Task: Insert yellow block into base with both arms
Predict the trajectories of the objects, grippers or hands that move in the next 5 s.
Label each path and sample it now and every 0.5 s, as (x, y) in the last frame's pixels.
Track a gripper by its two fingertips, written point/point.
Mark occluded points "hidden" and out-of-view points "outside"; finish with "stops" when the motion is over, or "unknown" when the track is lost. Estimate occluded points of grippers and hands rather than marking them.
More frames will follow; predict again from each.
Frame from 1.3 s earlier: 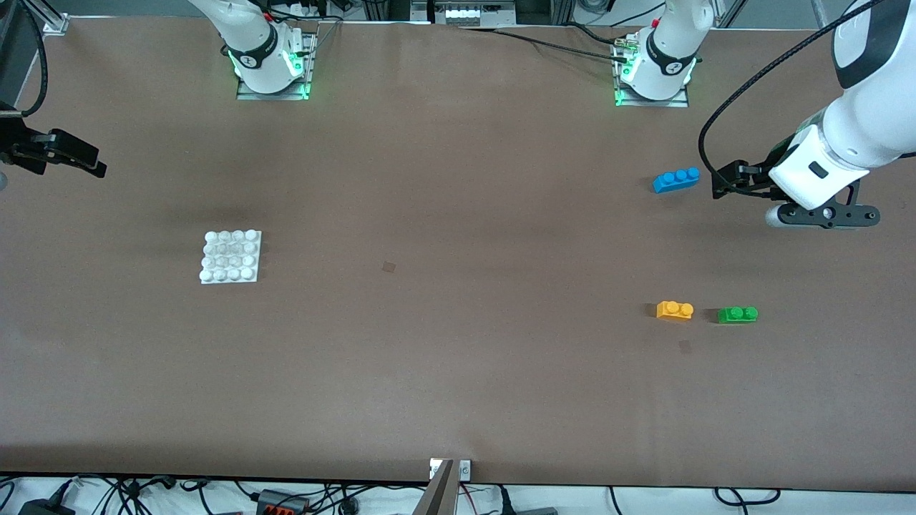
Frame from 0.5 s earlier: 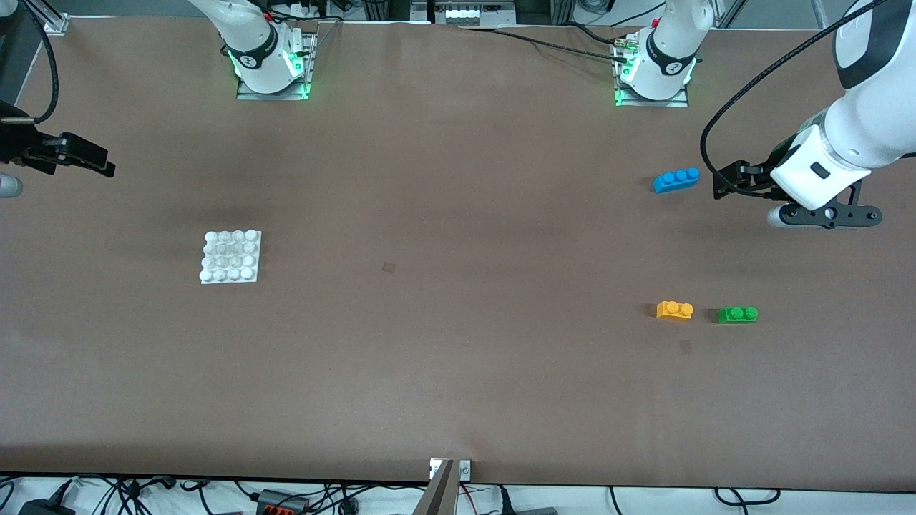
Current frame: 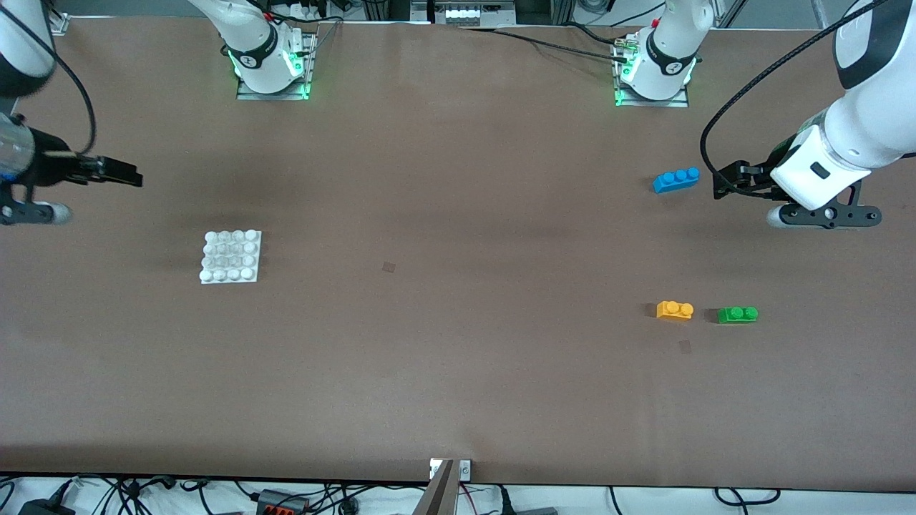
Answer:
white studded base: (230, 256) (230, 256) (230, 256) (230, 256) (233, 256) (248, 257) (318, 257) (389, 257) (443, 258) (479, 256) (489, 251)
robot's left gripper: (716, 194)/(769, 196) (715, 195)/(768, 197) (700, 264)/(746, 266) (677, 311)/(718, 313) (656, 313)/(694, 318) (659, 314)/(698, 322) (658, 311)/(696, 320) (656, 309)/(694, 318) (655, 308)/(691, 317) stops
robot's right gripper: (87, 179)/(137, 181) (156, 233)/(195, 234) (183, 253)/(215, 253) (190, 256)/(222, 256) (203, 257)/(224, 257) (217, 259)/(239, 257) (297, 254)/(320, 253) (364, 253)/(385, 253) (423, 256)/(444, 258) (452, 254)/(474, 254) (464, 248)/(485, 247)

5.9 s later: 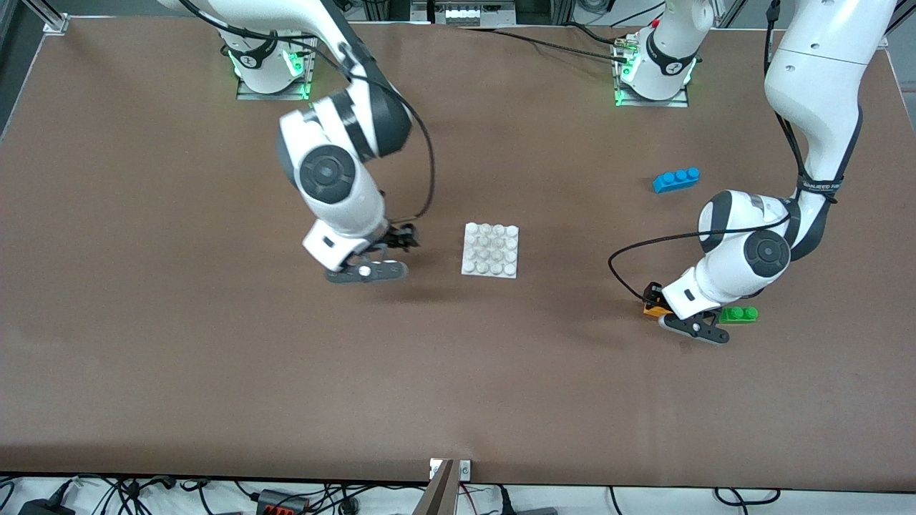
yellow block: (660, 308) hidden hidden hidden hidden hidden (494, 239) stops
robot's left gripper: (647, 306)/(673, 314) (579, 281)/(606, 286) (515, 251)/(543, 254) (488, 247)/(515, 248) (473, 234)/(500, 237) (478, 240)/(505, 243) (478, 242)/(507, 244) (501, 269)/(542, 265) (604, 313)/(646, 314) (681, 297)/(729, 300) (721, 228)/(774, 227)
robot's right gripper: (355, 250)/(400, 247) (203, 205)/(257, 200) (82, 165)/(136, 159) (66, 175)/(121, 173) (46, 172)/(103, 172) stops

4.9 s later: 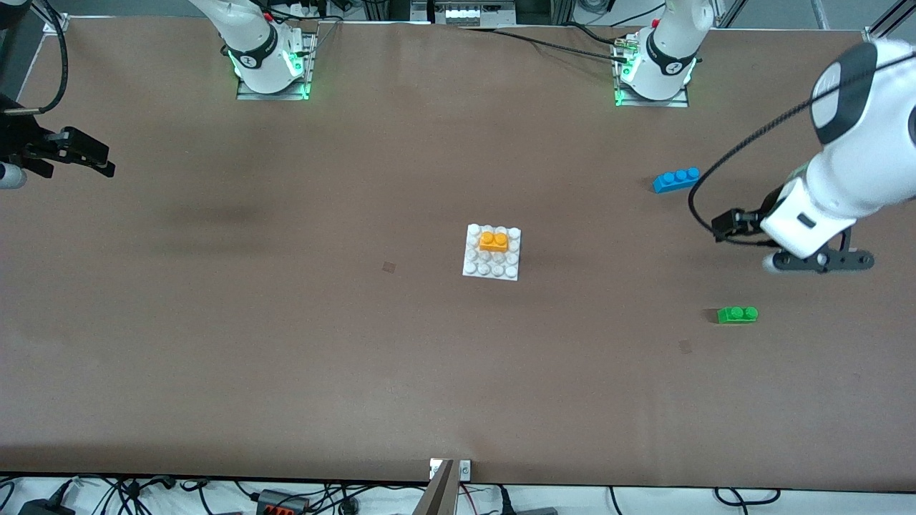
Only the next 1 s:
robot's left gripper: (718, 235)/(771, 235) (717, 208)/(768, 207) (720, 200)/(772, 202)

